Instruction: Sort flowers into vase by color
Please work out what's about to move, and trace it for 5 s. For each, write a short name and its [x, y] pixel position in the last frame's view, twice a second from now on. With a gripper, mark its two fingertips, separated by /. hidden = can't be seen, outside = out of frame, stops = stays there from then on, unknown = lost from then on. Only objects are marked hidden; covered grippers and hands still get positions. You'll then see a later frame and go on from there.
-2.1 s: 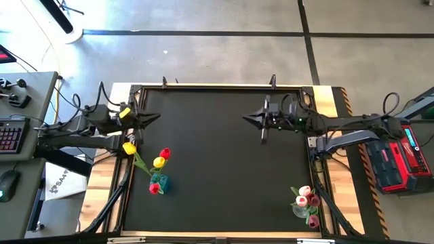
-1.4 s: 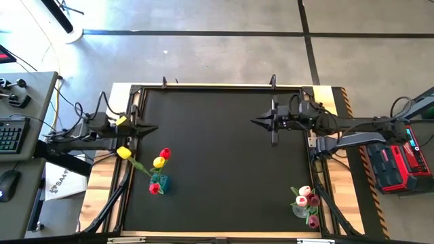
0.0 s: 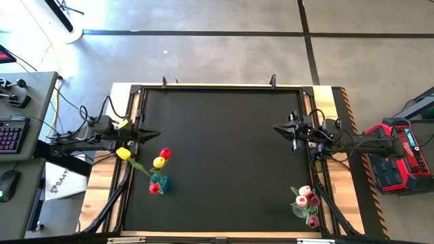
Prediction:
left gripper: [161, 134]/[161, 132] [161, 133]/[161, 132] [164, 134]/[164, 132] [169, 136]/[169, 134] stops
right gripper: [273, 125]/[273, 127] [275, 126]/[275, 128] [276, 125]/[276, 127] [276, 127]/[276, 129] [276, 129]/[276, 131] [275, 130]/[275, 132] [274, 131]/[274, 132] [273, 132]/[273, 133] stops

